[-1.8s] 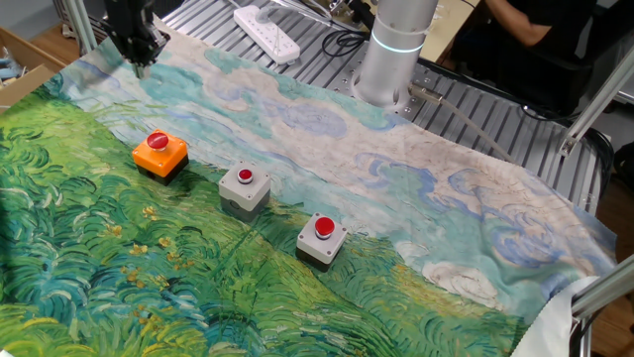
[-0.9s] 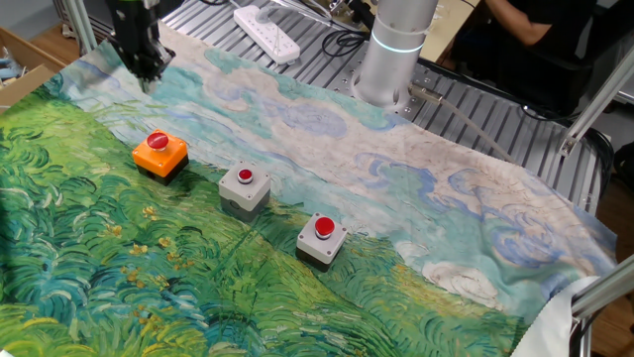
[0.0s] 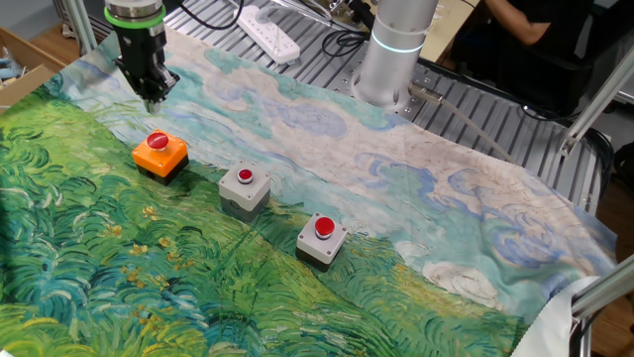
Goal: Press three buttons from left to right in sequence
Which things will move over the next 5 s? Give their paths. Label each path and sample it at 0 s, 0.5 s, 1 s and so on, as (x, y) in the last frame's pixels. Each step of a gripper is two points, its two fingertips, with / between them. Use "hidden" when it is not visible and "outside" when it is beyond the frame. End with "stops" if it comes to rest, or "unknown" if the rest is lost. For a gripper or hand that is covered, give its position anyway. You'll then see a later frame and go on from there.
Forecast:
gripper: (155, 111)/(155, 111) (155, 116)/(155, 116) (154, 126)/(154, 126) (155, 132)/(155, 132) (158, 138)/(158, 138) (159, 140)/(159, 140) (163, 129)/(163, 129) (165, 127)/(165, 127) (176, 128)/(176, 128) (174, 131)/(174, 131) (174, 126)/(174, 126)

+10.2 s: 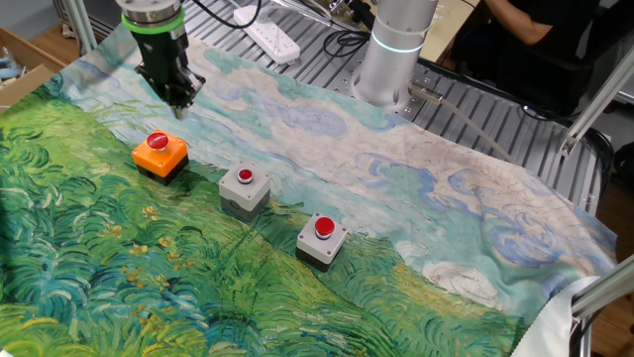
gripper: (186, 117)/(186, 117) (200, 121)/(200, 121) (212, 124)/(212, 124) (226, 130)/(226, 130) stops

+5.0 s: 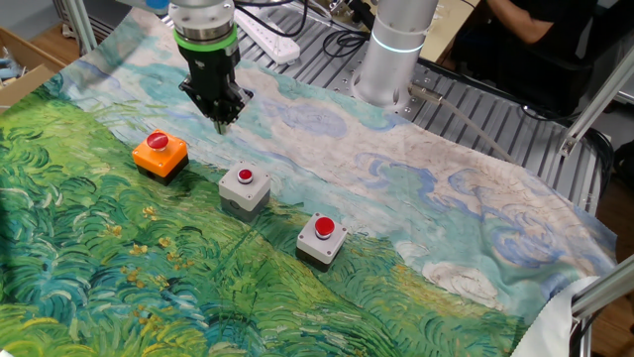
gripper: (224, 130)/(224, 130) (226, 129)/(226, 129) (232, 130)/(232, 130) (239, 131)/(239, 131) (247, 135)/(247, 135) (247, 143)/(247, 143) (248, 146)/(248, 146) (248, 151)/(248, 151) (248, 156)/(248, 156) (249, 162)/(249, 162) (249, 164)/(249, 164)

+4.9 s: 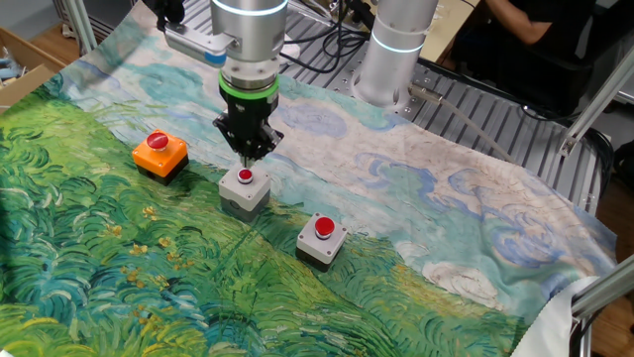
gripper: (249, 164)/(249, 164) (247, 166)/(247, 166) (244, 170)/(244, 170) (248, 169)/(248, 169) (248, 172)/(248, 172) (248, 172)/(248, 172) (248, 174)/(248, 174) (247, 172)/(247, 172) (249, 162)/(249, 162) (256, 162)/(256, 162) (269, 168)/(269, 168)

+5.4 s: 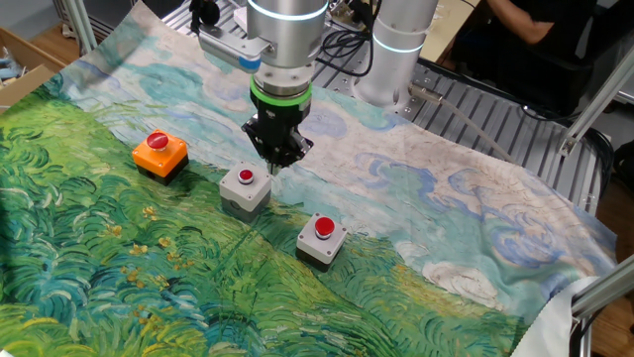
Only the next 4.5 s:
gripper: (276, 171)/(276, 171) (286, 171)/(286, 171) (285, 174)/(285, 174) stops

